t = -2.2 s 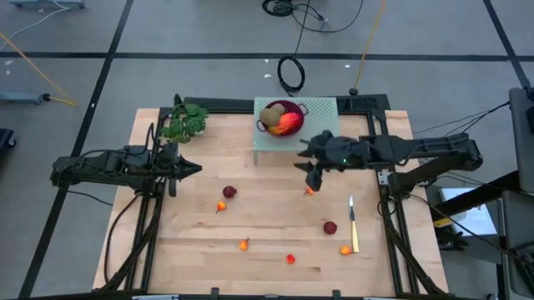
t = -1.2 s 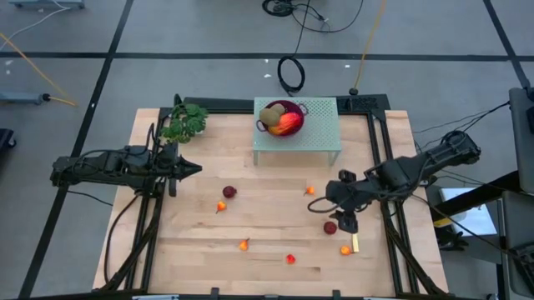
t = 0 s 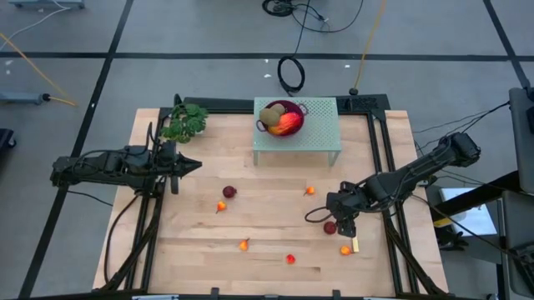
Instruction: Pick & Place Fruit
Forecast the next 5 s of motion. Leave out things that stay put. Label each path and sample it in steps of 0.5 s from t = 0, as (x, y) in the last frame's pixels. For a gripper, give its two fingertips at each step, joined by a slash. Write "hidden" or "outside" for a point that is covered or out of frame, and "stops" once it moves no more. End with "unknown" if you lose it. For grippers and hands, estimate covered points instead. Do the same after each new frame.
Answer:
dark red plum: (330, 227) (330, 227) (330, 227) (330, 227) hidden hidden hidden (303, 189) (298, 153) (294, 118) (289, 105)
robot's right gripper: (335, 223)/(337, 208) (331, 230)/(330, 215) (331, 233)/(328, 218) (331, 235)/(328, 221) (329, 236)/(326, 222) (329, 234)/(327, 224) (315, 227)/(315, 216) (292, 192)/(295, 181) (282, 151)/(287, 141) (286, 111)/(292, 101) (282, 108)/(287, 99)

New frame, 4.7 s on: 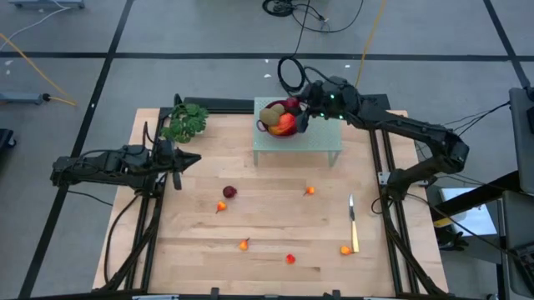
dark red plum: (292, 103) (286, 106) (286, 106) (285, 107) stops
robot's right gripper: (285, 106)/(290, 97) (281, 109)/(285, 100) (281, 109)/(285, 99) (281, 112)/(286, 101) (280, 112)/(286, 99) (280, 115)/(285, 100) (278, 116)/(284, 100) (286, 133)/(291, 116) (296, 158)/(301, 142) (306, 179)/(311, 164) (317, 190)/(319, 174)

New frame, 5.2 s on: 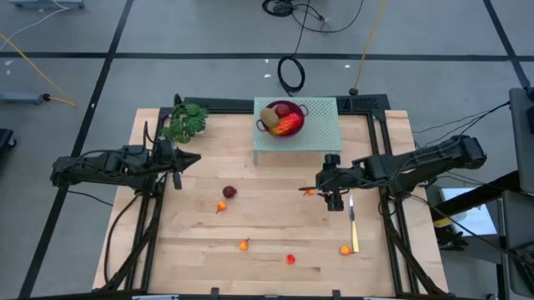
small orange-red pear: (310, 191) (310, 191) (310, 191) (310, 191) hidden hidden (281, 172) (289, 134) (297, 106) (301, 102) (298, 107)
robot's right gripper: (317, 192)/(316, 176) (314, 191)/(312, 176) (309, 193)/(305, 179) (310, 195)/(306, 182) (309, 193)/(307, 184) (302, 187)/(301, 181) (282, 174)/(281, 167) (282, 135)/(284, 129) (299, 104)/(303, 98) (300, 103)/(304, 99) (295, 108)/(300, 105)

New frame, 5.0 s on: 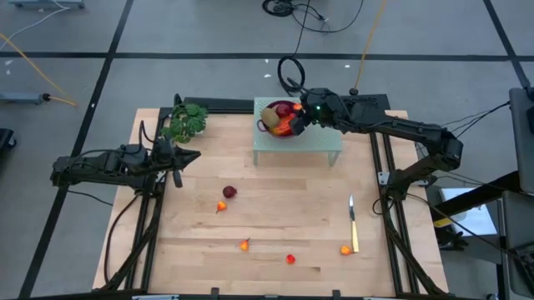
robot's left gripper: (201, 153)/(201, 154) (201, 153)/(201, 154) (201, 153)/(201, 154) (201, 153)/(201, 154) (201, 153)/(201, 154) (201, 153)/(201, 154) (201, 153)/(201, 154) (211, 171)/(212, 172) (221, 182)/(221, 183) (230, 183)/(231, 184) (236, 187)/(237, 188)
robot's right gripper: (295, 108)/(300, 105) (294, 109)/(299, 105) (293, 110)/(299, 105) (292, 109)/(298, 104) (290, 106)/(296, 100) (292, 108)/(298, 103) (299, 104)/(305, 98) (309, 111)/(315, 104) (324, 129)/(329, 122) (339, 141)/(342, 134) (347, 143)/(349, 136)

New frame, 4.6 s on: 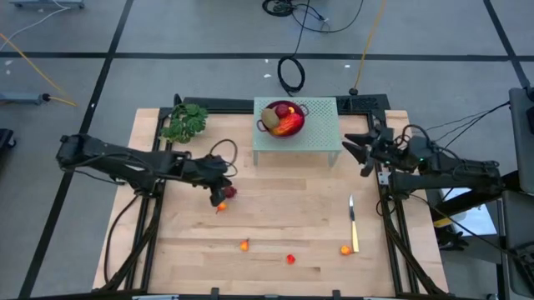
dark red plum: (229, 192) hidden hidden (229, 192) (229, 192) hidden hidden hidden hidden (275, 134) (289, 131)
robot's left gripper: (232, 183)/(232, 184) (236, 190)/(237, 191) (232, 181)/(239, 190) (229, 176)/(233, 196) (231, 181)/(232, 199) (230, 183)/(230, 201) (229, 185)/(229, 197) (229, 185)/(230, 194) (249, 153)/(252, 163) (276, 122)/(281, 134) (291, 120)/(296, 130)

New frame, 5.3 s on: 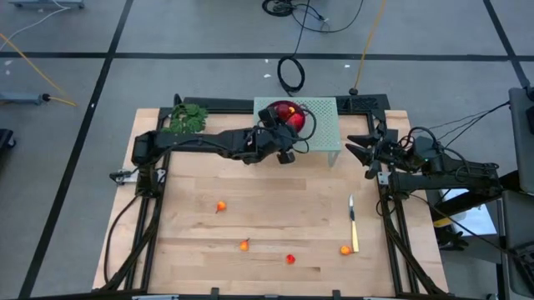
robot's left gripper: (288, 120)/(292, 130) (287, 120)/(291, 130) (286, 119)/(291, 130) (285, 115)/(289, 127) (286, 114)/(290, 126) (285, 110)/(292, 128) (283, 108)/(291, 125) (283, 105)/(291, 123) (283, 99)/(291, 117) (262, 107)/(273, 123) (246, 161)/(255, 172)

